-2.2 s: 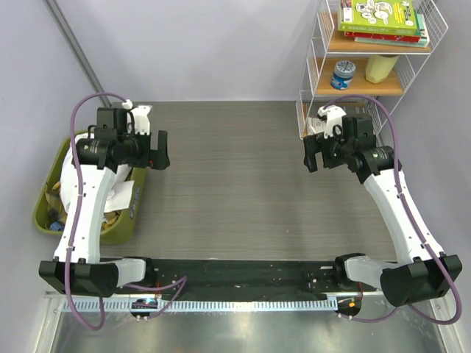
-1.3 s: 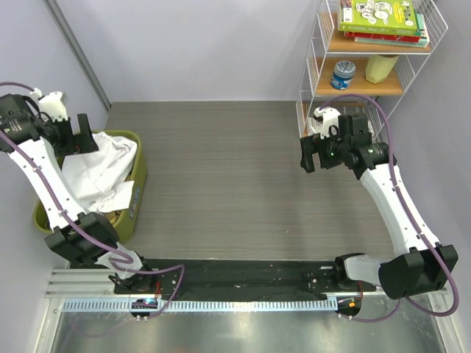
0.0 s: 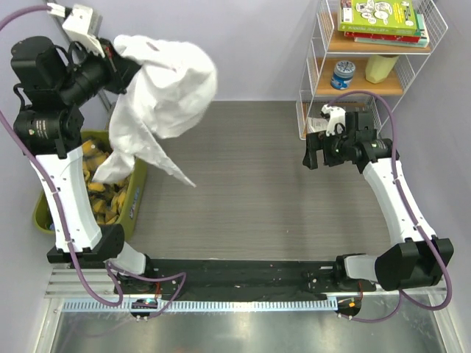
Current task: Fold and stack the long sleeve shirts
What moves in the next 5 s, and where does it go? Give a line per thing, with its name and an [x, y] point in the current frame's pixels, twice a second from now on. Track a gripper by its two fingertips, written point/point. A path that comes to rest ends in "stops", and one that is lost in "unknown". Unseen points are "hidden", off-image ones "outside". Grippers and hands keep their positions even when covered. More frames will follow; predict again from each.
white long sleeve shirt: [160, 99] [216, 125] [237, 191] [237, 191] [232, 196] [235, 202] [235, 206] [227, 209] [214, 219] stops
robot's left gripper: [139, 61]/[139, 62] [198, 103]/[213, 113] [189, 179]/[206, 193] [168, 181]/[187, 192] [180, 171]/[180, 172] [213, 118]/[213, 119] [224, 165]/[224, 165] [187, 142]/[187, 142] [215, 119]/[215, 119] [212, 130]/[212, 131] [209, 126]/[209, 127]
robot's right gripper: [304, 162]/[328, 156] [311, 158]/[335, 154] [287, 171]/[307, 161] [276, 186]/[290, 179] [274, 214]/[274, 214] [288, 180]/[299, 173] [285, 172]/[295, 163] [254, 213]/[256, 212] [261, 182]/[269, 173] [251, 185]/[259, 177] [248, 173]/[248, 173]

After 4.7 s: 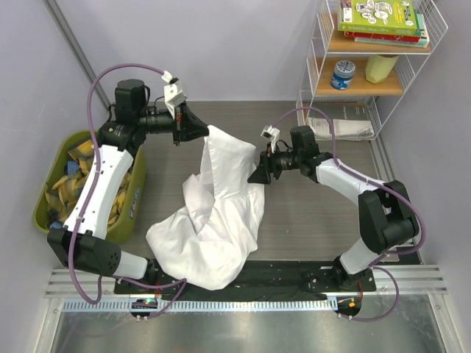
white long sleeve shirt: [215, 217] [214, 222] [220, 225] [237, 221] [249, 215] [254, 213] [254, 199] [250, 194] [244, 200] [244, 200] [253, 190]
robot's left gripper: [213, 131]/[213, 131] [210, 124]/[210, 125] [246, 249]/[239, 259] [197, 215]/[199, 233] [193, 213]/[193, 213] [206, 196]/[207, 209] [203, 186]/[203, 186] [182, 235]/[178, 252] [188, 208]/[189, 227] [188, 219]/[189, 228] [179, 177]/[185, 190]
robot's right gripper: [248, 180]/[253, 173] [250, 172]/[250, 172] [268, 171]/[268, 171] [301, 157]/[301, 157] [326, 153]/[326, 153] [336, 162]/[336, 162] [336, 162]/[336, 162] [337, 185]/[337, 185] [337, 195]/[337, 195] [335, 194]/[336, 194] [332, 184]/[332, 184]

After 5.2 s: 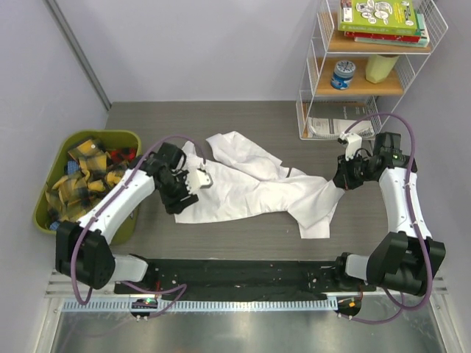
white long sleeve shirt: [256, 186] [257, 181] [262, 161] [266, 140] [283, 140] [316, 167] [260, 193] [254, 211] stops
robot's left gripper: [176, 198]/[181, 213] [183, 215]/[185, 226] [182, 220]/[182, 220] [177, 141]/[177, 141] [141, 89]/[141, 89] [108, 94]/[109, 94] [175, 133]/[175, 133] [162, 137]/[179, 149] [184, 195]/[192, 211] [177, 206]/[182, 219] [164, 202]/[170, 214]
robot's right gripper: [332, 183]/[332, 183] [332, 183]/[332, 183] [332, 183]/[332, 183] [350, 119]/[350, 119] [425, 64]/[426, 64] outside [349, 107]/[349, 107] [354, 138]/[374, 133] [327, 208]/[340, 205] [318, 217]/[332, 215] [323, 222]/[327, 222]

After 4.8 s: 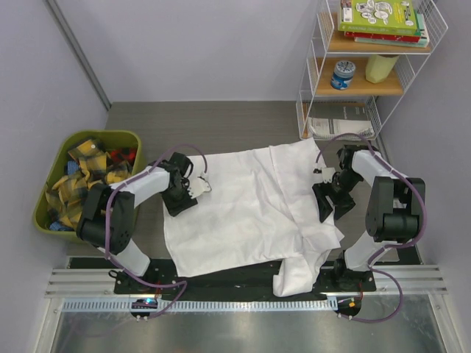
white long sleeve shirt: [252, 210] [251, 209] [250, 207] [250, 202] [250, 203] [250, 203] [248, 202] [247, 201] [248, 200] [254, 199] [256, 199]
robot's left gripper: [171, 205]/[175, 215] [166, 199]/[173, 212] [175, 180]/[184, 194] [178, 169]/[191, 183] [190, 185]/[197, 195] [189, 184]/[197, 194] [184, 183]/[185, 184] [178, 177]/[181, 181] [179, 178]/[183, 181] [178, 176]/[178, 177] [247, 195]/[243, 217]
robot's right gripper: [321, 221]/[335, 219] [322, 220]/[322, 220] [285, 137]/[285, 137] [275, 128]/[294, 118] [337, 187]/[344, 186] [327, 197]/[337, 197] [338, 187]/[338, 187] [333, 193]/[340, 193] [320, 209]/[324, 212] [343, 196]/[346, 197] [331, 197]/[340, 196]

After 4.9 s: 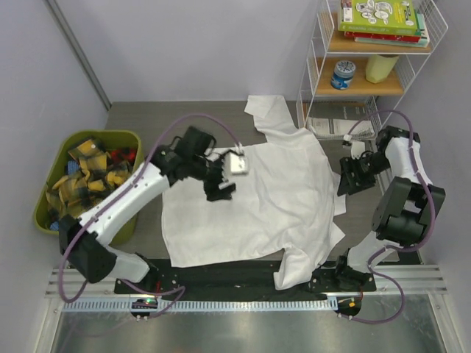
white long sleeve shirt: [256, 199] [256, 199] [256, 199] [256, 194] [256, 190] [256, 189] [255, 187] [254, 189] [254, 192] stops
robot's left gripper: [229, 177]/[231, 197] [300, 245]/[289, 259] [298, 259]/[298, 260] [247, 183]/[251, 188] [280, 200]/[277, 224] [295, 236]/[289, 255] [306, 233]/[305, 233] [329, 228]/[329, 228] [332, 197]/[332, 197] [284, 177]/[285, 177] [210, 170]/[226, 178]
robot's right gripper: [338, 195]/[347, 194] [320, 208]/[326, 208] [321, 208]/[327, 208] [322, 208]/[329, 208] [325, 201]/[333, 201] [323, 200]/[329, 199] [329, 209]/[331, 208] [329, 184]/[335, 181] [313, 210]/[315, 208] [322, 217]/[325, 214] [314, 226]/[320, 216]

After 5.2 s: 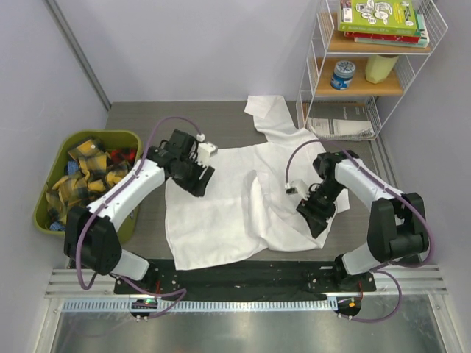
white long sleeve shirt: [254, 194] [254, 194] [259, 199] [258, 198] [258, 193] [258, 191] [258, 192] [258, 196] [257, 197] [253, 200] [249, 203]
robot's left gripper: [192, 185]/[204, 194] [183, 208]/[191, 216] [173, 204]/[181, 212] [174, 194]/[182, 202] [169, 184]/[174, 188] [174, 163]/[188, 174] [177, 157]/[192, 168] [180, 161]/[194, 171] [183, 186]/[192, 196] [167, 197]/[176, 208] [175, 161]/[189, 175]
robot's right gripper: [313, 236]/[318, 226] [316, 230]/[318, 227] [345, 250]/[345, 245] [323, 226]/[326, 218] [321, 233]/[326, 223] [287, 194]/[299, 184] [270, 205]/[270, 205] [274, 246]/[274, 229] [304, 206]/[312, 198] [306, 229]/[312, 222] [309, 173]/[318, 165]

